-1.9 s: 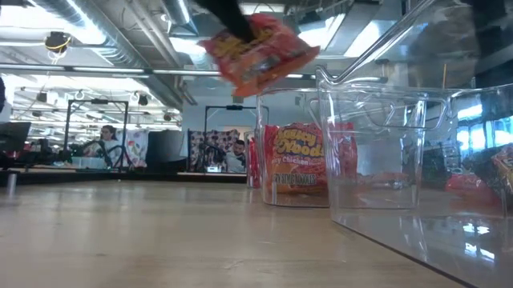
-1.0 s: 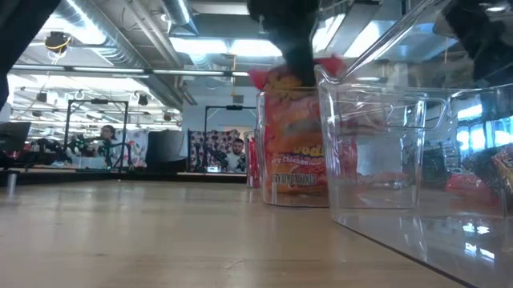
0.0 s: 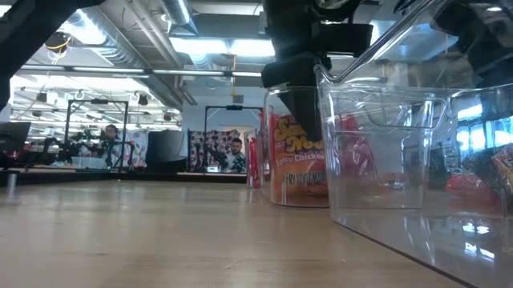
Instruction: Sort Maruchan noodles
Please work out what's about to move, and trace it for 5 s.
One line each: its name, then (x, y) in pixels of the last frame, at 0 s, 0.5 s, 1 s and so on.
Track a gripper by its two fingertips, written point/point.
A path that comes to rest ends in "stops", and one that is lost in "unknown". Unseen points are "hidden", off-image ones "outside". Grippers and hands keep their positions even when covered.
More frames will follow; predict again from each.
orange and red noodle packet: (475, 190) (475, 190) (475, 190) (475, 190) (476, 191) (477, 191) (469, 182) (457, 168) (442, 153) (422, 130) (400, 103)
robot's left gripper: (318, 137)/(317, 140) (328, 114)/(327, 117) (274, 88)/(272, 88) (246, 96)/(246, 91) (234, 109)/(232, 104) (237, 106)/(236, 100) (240, 103)/(239, 97) (241, 102)/(240, 96) (251, 90)/(252, 80) (261, 77)/(263, 65) (279, 53)/(286, 38)
robot's right gripper: (463, 70)/(442, 89) (463, 69)/(442, 88) (443, 71)/(432, 89) (470, 144)/(480, 149) (491, 186)/(499, 183) (496, 194)/(497, 193) (460, 174)/(460, 174) (441, 148)/(441, 148) (434, 128)/(434, 129) (425, 110)/(425, 110) (406, 74)/(406, 74)

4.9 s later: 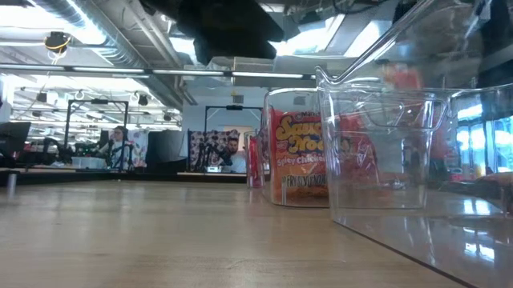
orange and red noodle packet: (323, 156) (323, 156) (323, 156) (323, 156) (323, 156) (323, 156) (323, 156) (323, 156) (323, 156) (323, 156) (338, 136)
orange and red noodle packet: (406, 110) (378, 78) (359, 102) (336, 154) stops
robot's left gripper: (278, 54)/(284, 39) (291, 46)/(300, 30) (299, 44)/(313, 21) (296, 53)/(310, 31) (298, 95)/(312, 77) (300, 106)/(314, 91) (304, 114)/(318, 101) (307, 105)/(322, 92) (307, 115)/(321, 103) (337, 123)/(353, 111) (345, 120)/(361, 107)
robot's right gripper: (413, 84)/(413, 84) (379, 47)/(379, 47) (355, 44)/(355, 44) (363, 53)/(363, 54) (382, 91)/(380, 104) (390, 97)/(386, 112) (397, 103)/(396, 135) (386, 98)/(385, 132) (384, 98)/(384, 132) (382, 91)/(382, 127) (383, 99)/(382, 118)

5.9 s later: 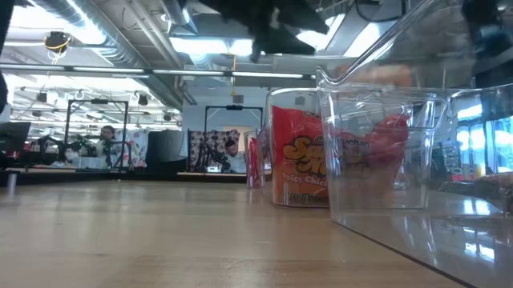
orange and red noodle packet: (365, 101) (349, 56) (331, 28) (297, 26) (289, 22) (248, 29) (111, 109) (94, 154) (101, 155) (107, 156) (109, 156)
robot's left gripper: (318, 52)/(331, 31) (286, 12)/outside (285, 27)/outside (293, 37)/outside (297, 29)/(301, 4) (258, 25)/(260, 9) (121, 104)/(116, 94) (109, 163)/(102, 155) (143, 122)/(137, 111) (152, 121)/(147, 112) (154, 120)/(150, 110)
robot's right gripper: (384, 62)/(382, 74) (370, 30)/(366, 41) (360, 15)/(354, 27) (331, 9)/(326, 21) (319, 3)/(314, 15) outside/(329, 22) (361, 42)/(344, 69) (359, 83)/(340, 103) (327, 105)/(306, 121) (320, 137)/(303, 146) (328, 158)/(327, 158)

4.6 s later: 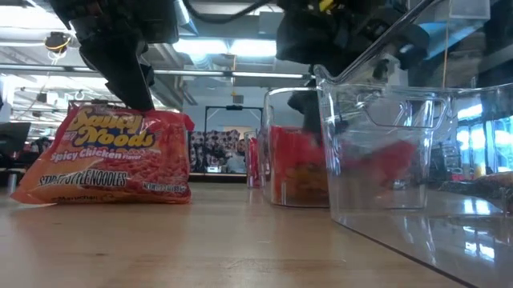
orange and red noodle packet: (109, 156) (109, 156) (112, 160) (120, 175) stops
orange and red noodle packet: (339, 167) (344, 157) (336, 140) (330, 147) (335, 154) (340, 159) (341, 160) (341, 160) (350, 170) (361, 182) (362, 182)
robot's left gripper: (153, 121)/(148, 111) (155, 119)/(150, 109) (158, 117)/(154, 106) (161, 116)/(158, 105) (165, 115)/(161, 104) (167, 113)/(165, 101) (143, 94)/(136, 78) (151, 90)/(145, 77) (154, 91)/(148, 79) stops
robot's right gripper: (318, 145)/(306, 151) (327, 143)/(327, 143) (318, 102)/(318, 102) (306, 112)/(306, 112) (300, 129)/(295, 128) (310, 47)/(299, 54) (342, 57)/(320, 77) (378, 104)/(357, 123) (387, 142)/(376, 157) (377, 137)/(375, 138) (343, 157)/(329, 155)

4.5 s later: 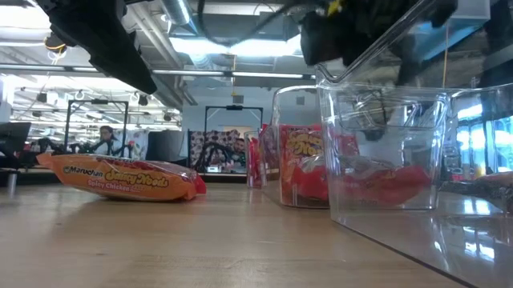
orange and red noodle packet: (361, 182) (362, 182) (367, 186) (369, 176) (366, 92) (362, 54) (358, 48) (354, 41) (346, 33) (340, 32) (333, 34)
robot's left gripper: (154, 91)/(148, 79) (154, 91)/(147, 80) (159, 92)/(153, 81) (161, 95)/(156, 84) (169, 88)/(164, 75) (235, 16)/outside (314, 11)/outside (327, 4)/outside (328, 14)/outside (331, 9)/(334, 0) (330, 7)/(331, 5)
robot's right gripper: (377, 137)/(375, 138) (343, 157)/(329, 155) (340, 183)/(330, 179) (330, 161)/(330, 161) (340, 64)/(340, 64) (344, 49)/(344, 49) (339, 40)/(339, 40) (341, 34)/(341, 34) (325, 21)/(325, 21) (317, 18)/(317, 18) outside/(319, 15)

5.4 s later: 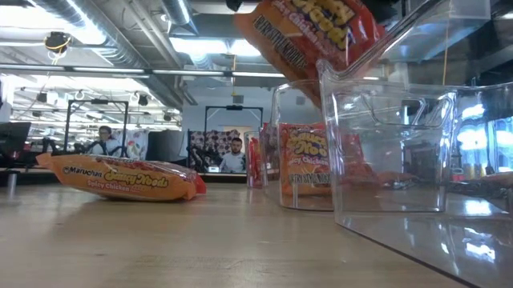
orange and red noodle packet: (313, 37) (327, 39) (327, 38) (324, 38) (330, 35) (337, 59) (344, 102) (351, 145) (354, 154) stops
clear plastic bin: (357, 146) (357, 146) (357, 146) (357, 146) (357, 146) (360, 147) (365, 148) (371, 149) stops
robot's left gripper: outside (319, 6)/(321, 3) (319, 7)/(320, 4) (318, 9)/(319, 6) (300, 11)/outside (198, 50)/(197, 40) (185, 78)/(185, 67) (187, 76)/(186, 65) (188, 75)/(187, 64) (188, 74)/(188, 63) (178, 85)/(176, 74)
robot's right gripper: outside/(369, 19) outside outside/(337, 9) (341, 16)/(325, 43) (341, 28)/(340, 30) (329, 35)/(328, 37) (350, 103)/(348, 104) (341, 145)/(339, 146) (349, 142)/(336, 143) (341, 117)/(327, 117) (304, 44)/(296, 54)

